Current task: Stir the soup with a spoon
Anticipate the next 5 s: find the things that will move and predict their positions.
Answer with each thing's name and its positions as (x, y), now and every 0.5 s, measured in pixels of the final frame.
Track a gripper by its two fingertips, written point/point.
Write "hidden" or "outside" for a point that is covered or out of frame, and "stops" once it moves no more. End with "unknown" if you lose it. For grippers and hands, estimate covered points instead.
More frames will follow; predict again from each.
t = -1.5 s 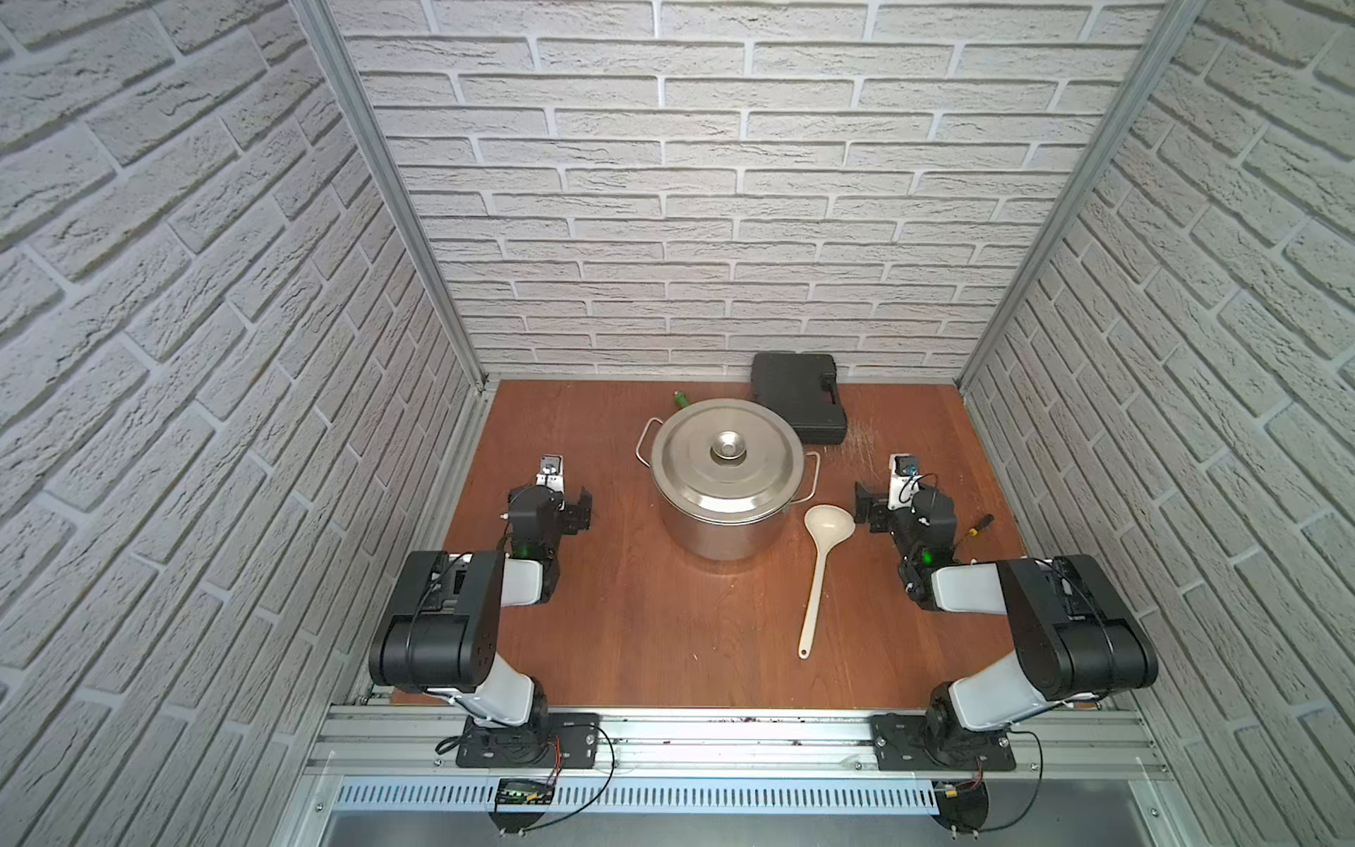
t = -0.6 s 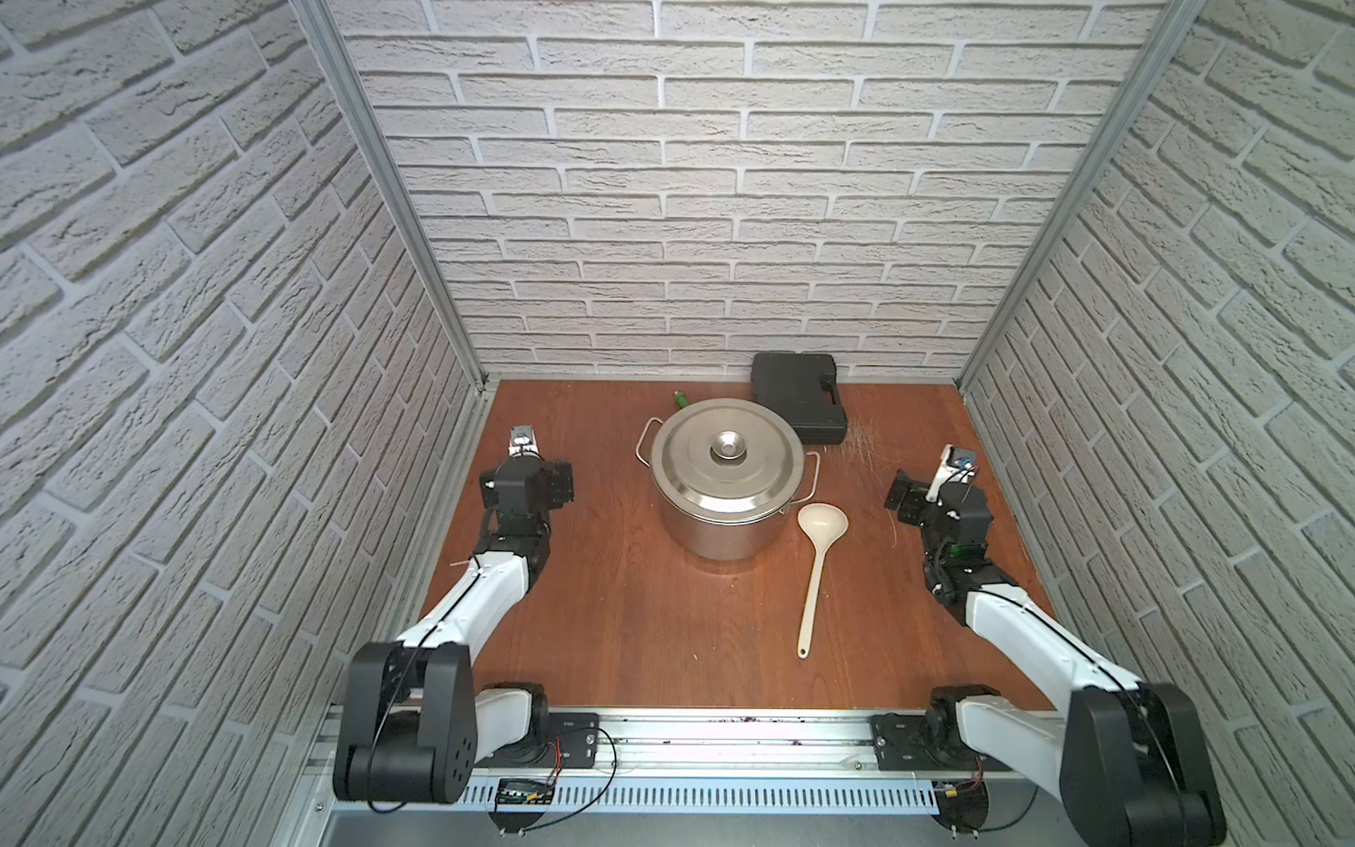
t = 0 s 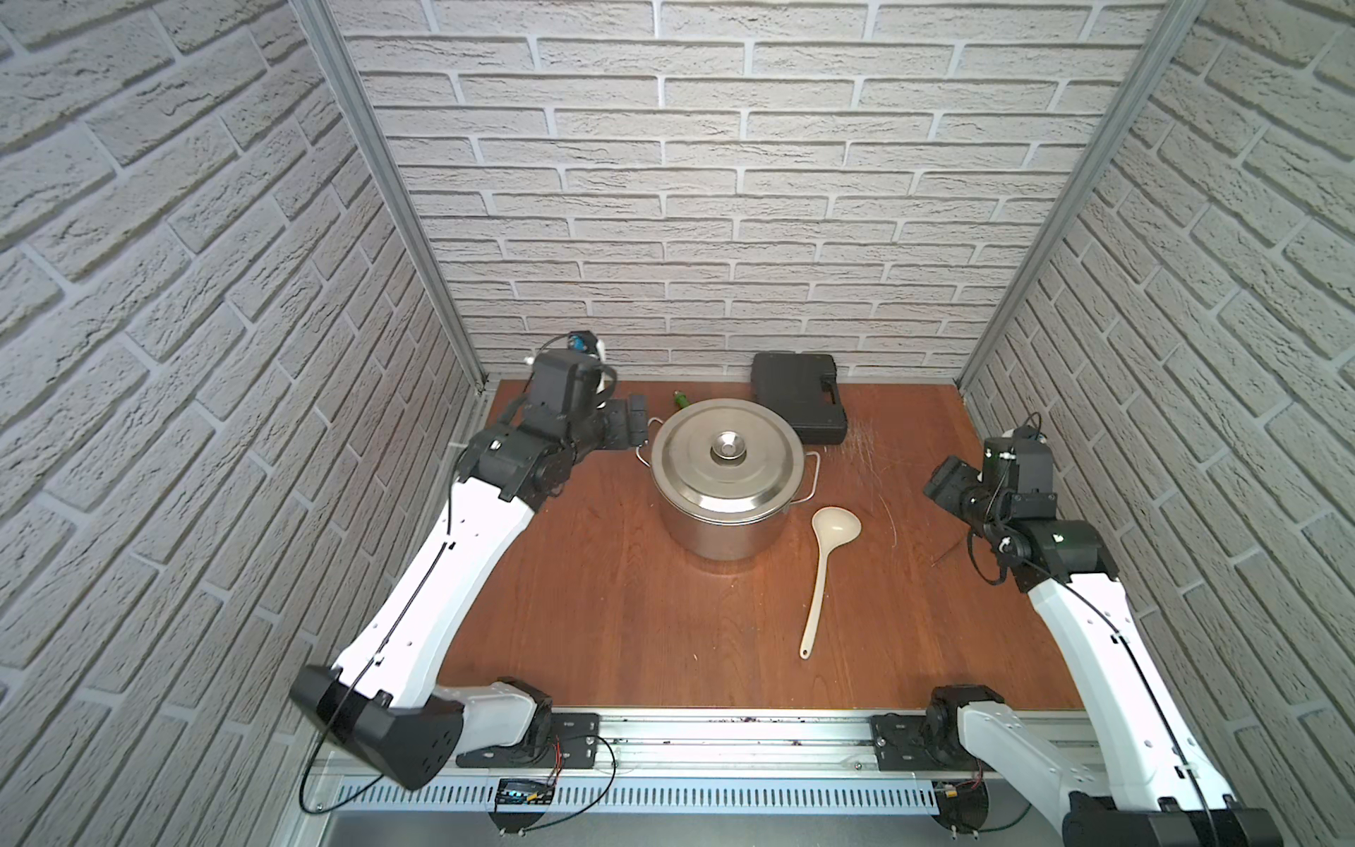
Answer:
steel pot lid: (726, 457) (726, 457) (726, 457) (726, 457) (726, 457) (726, 455) (693, 451) (577, 461) (532, 476) (543, 480) (544, 481)
robot's left gripper: (583, 412)/(644, 409) (694, 427)/(749, 444) (703, 441)/(750, 459) (714, 445)/(750, 458) (716, 442)/(750, 455) (717, 441)/(744, 452) (696, 408)/(727, 418) (515, 396)/(553, 393) (509, 474)/(540, 464) (525, 478)/(552, 468) (529, 474)/(555, 465)
robot's right gripper: (936, 471)/(980, 498) (868, 464)/(908, 481) (870, 474)/(911, 490) (866, 474)/(906, 490) (866, 473)/(907, 490) (869, 475)/(910, 491) (866, 474)/(907, 491) (849, 463)/(887, 479) (825, 447)/(863, 461) (822, 456)/(861, 470) (817, 482)/(857, 497)

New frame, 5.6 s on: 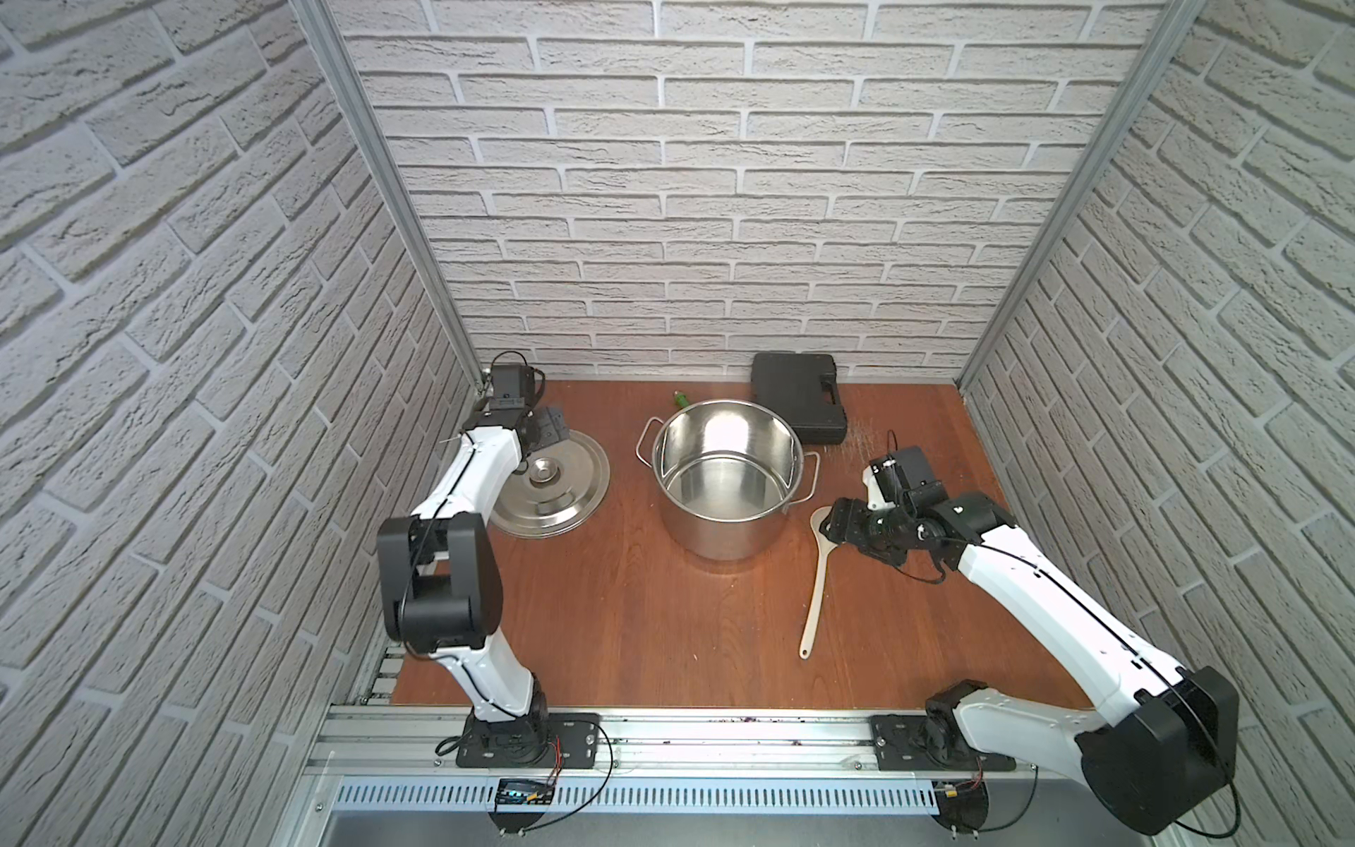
cream long-handled spoon: (821, 570) (821, 570) (822, 570) (827, 571) (850, 571) (885, 529) (879, 454) (822, 440) (802, 434) (792, 433) (777, 431)
robot's left gripper: (507, 447)/(555, 427) (526, 426)/(569, 396) (569, 439)/(602, 410) (577, 435)/(611, 407) (594, 438)/(629, 415) (676, 468)/(725, 490) (703, 454)/(741, 485) (757, 497)/(775, 533) (740, 471)/(760, 499) (750, 479)/(764, 500) (740, 483)/(743, 488)
robot's right gripper: (821, 529)/(858, 544) (814, 583)/(840, 593) (804, 584)/(826, 593) (812, 596)/(826, 603) (829, 600)/(832, 602) (863, 563)/(867, 566) (861, 466)/(866, 468) (807, 446)/(811, 449) (796, 439)/(800, 443) (788, 441)/(792, 445) (781, 445)/(785, 449)

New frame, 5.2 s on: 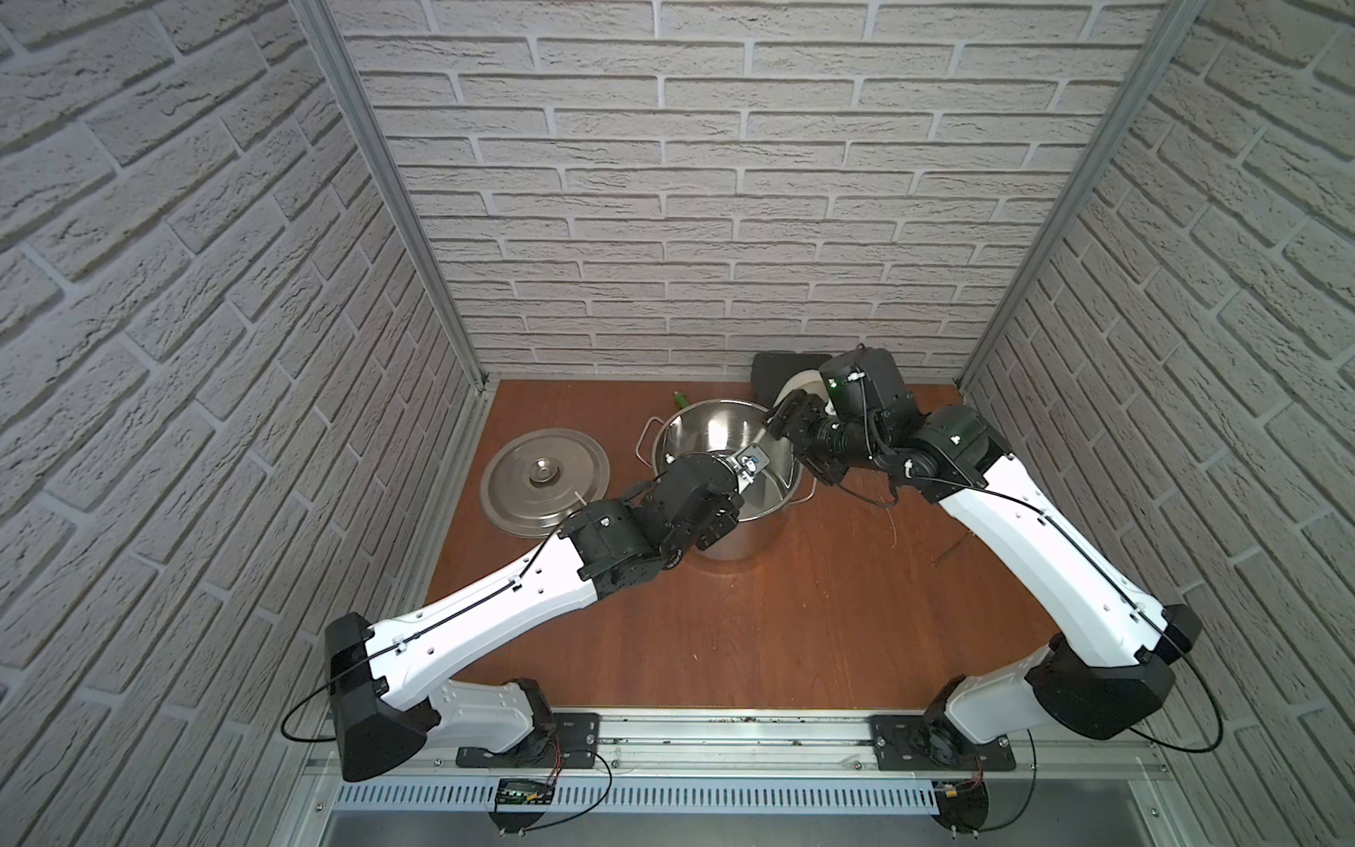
cream long-handled spoon: (771, 430) (677, 421) (695, 415) (714, 413) (742, 426) (748, 444) (716, 446) (708, 426) (739, 436) (732, 458) (699, 439)
robot's left gripper: (715, 480)/(719, 484) (639, 478)/(643, 482) (652, 481)/(656, 485) (667, 479)/(670, 483) (691, 482)/(694, 486) (702, 503)/(705, 508) (660, 506)/(663, 511) (653, 483)/(656, 488) (706, 485)/(708, 490) (689, 521)/(692, 525) (639, 507)/(642, 512)
robot's right gripper: (763, 419)/(795, 450) (864, 347)/(897, 376) (824, 446)/(872, 446) (851, 468)/(888, 468) (862, 479)/(911, 480) (877, 486)/(926, 490) (858, 483)/(904, 487) (840, 488)/(900, 488) (846, 493)/(906, 492) (838, 483)/(896, 483) (825, 484)/(881, 485)

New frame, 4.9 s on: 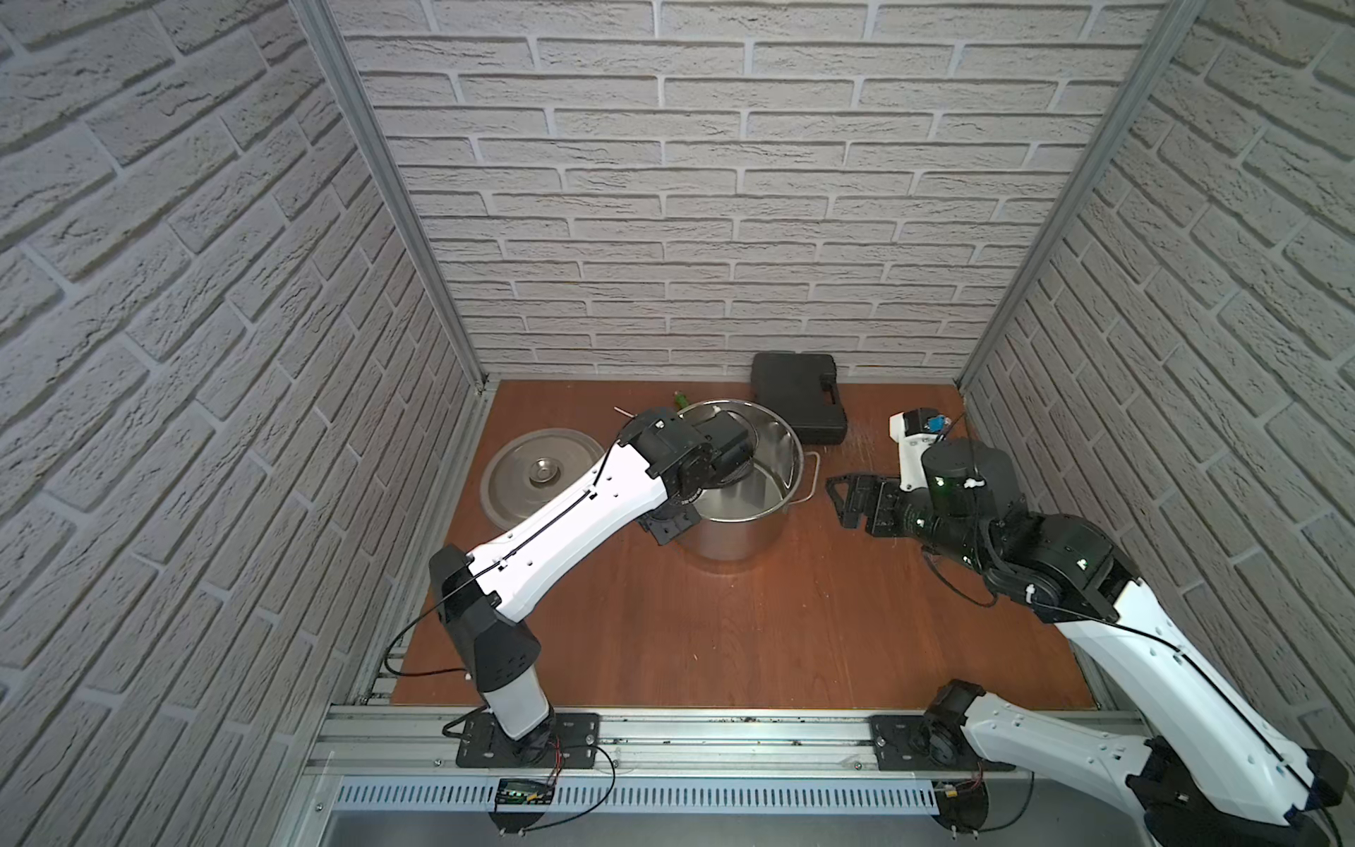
cream long-handled spoon: (697, 443) (713, 432) (745, 444) (737, 464) (741, 446) (740, 432) (725, 431) (709, 430) (713, 431) stops
robot's left gripper: (646, 512)/(649, 517) (658, 491)/(661, 495) (706, 500)/(709, 505) (674, 519)/(677, 524) (650, 490)/(653, 494) (705, 493)/(708, 498) (681, 520)/(683, 525) (651, 492)/(654, 496) (710, 501)/(712, 506) (675, 520)/(678, 525) (664, 487)/(667, 492)

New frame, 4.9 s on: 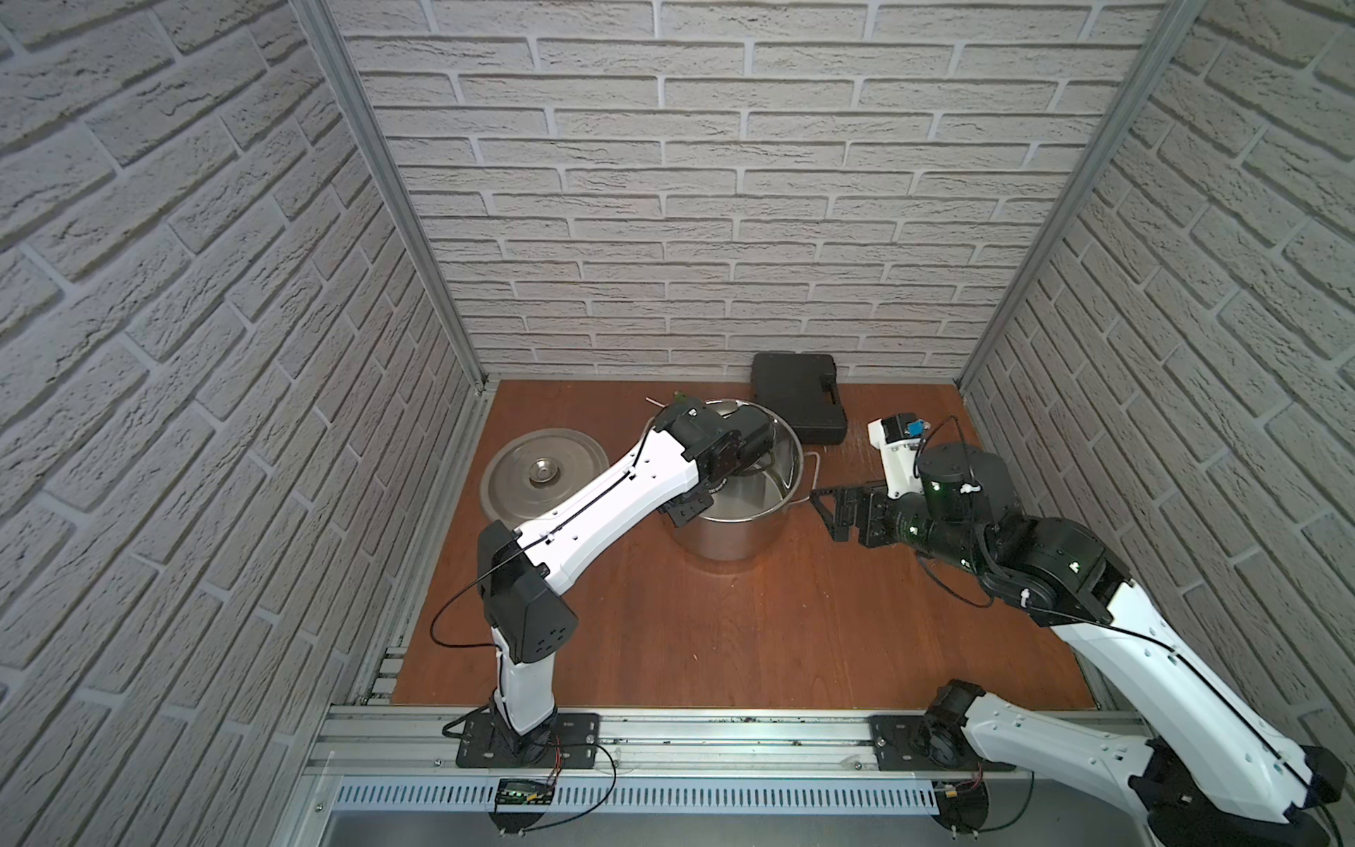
cream long-handled spoon: (720, 434) (720, 429) (721, 424) (722, 419) (733, 439) (737, 450) (732, 446) (727, 443) (722, 433) (743, 435) (742, 452)
robot's left gripper: (655, 493)/(657, 498) (713, 500)/(716, 504) (675, 521)/(678, 525) (666, 480)/(669, 484) (705, 520)/(708, 524) (659, 497)/(662, 501) (697, 490)/(700, 495) (687, 517)/(690, 522) (655, 490)/(658, 495) (701, 496)/(704, 500) (683, 516)/(686, 520)
robot's right gripper: (813, 494)/(867, 487) (835, 510)/(892, 504) (833, 521)/(889, 516) (830, 522)/(886, 517) (842, 526)/(898, 522) (833, 525)/(889, 520) (843, 527)/(899, 522) (840, 525)/(895, 522) (823, 522)/(877, 518) (838, 523)/(893, 521) (833, 524)/(888, 521)

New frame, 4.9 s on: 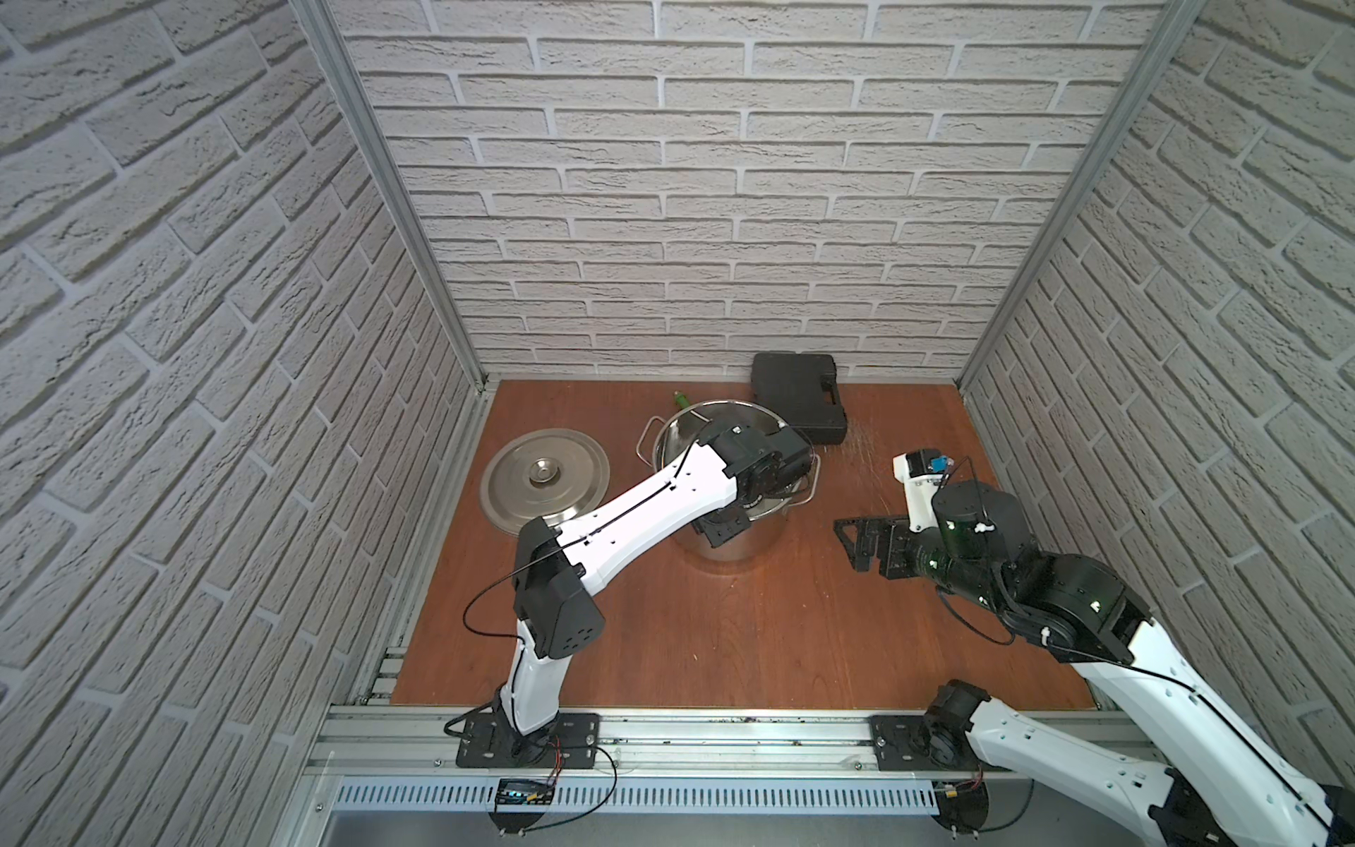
cream long-handled spoon: (749, 455) (730, 436) (744, 435) (758, 449) (752, 440) (746, 433) (736, 443) (727, 430) (751, 435) (747, 458) (716, 431)
robot's left gripper: (692, 516)/(694, 520) (655, 494)/(658, 498) (702, 495)/(705, 500) (688, 518)/(691, 522) (651, 486)/(654, 490) (706, 494)/(709, 499) (694, 518)/(696, 522) (654, 489)/(657, 494) (704, 492)/(707, 496) (690, 519)/(693, 524) (649, 491)/(652, 495)

